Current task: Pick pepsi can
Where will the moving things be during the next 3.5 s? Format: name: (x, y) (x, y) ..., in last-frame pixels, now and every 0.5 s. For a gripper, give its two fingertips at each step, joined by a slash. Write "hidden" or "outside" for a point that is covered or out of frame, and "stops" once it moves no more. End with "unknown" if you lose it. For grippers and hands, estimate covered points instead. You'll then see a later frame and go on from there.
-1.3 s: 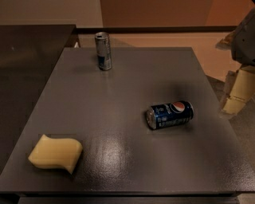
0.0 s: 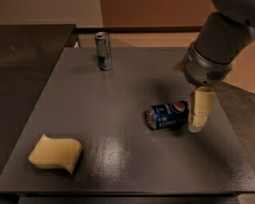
blue Pepsi can: (170, 115) (170, 115) (170, 115) (170, 115) (170, 111) (170, 98) (169, 84) (166, 70)
robot gripper with tan fingers: (194, 130)/(175, 68) (189, 136)/(166, 78) (184, 137)/(162, 86) (179, 131)/(163, 96) (175, 122)/(165, 98) (175, 109)/(166, 85) (175, 95)/(166, 71) (172, 83)/(163, 56)

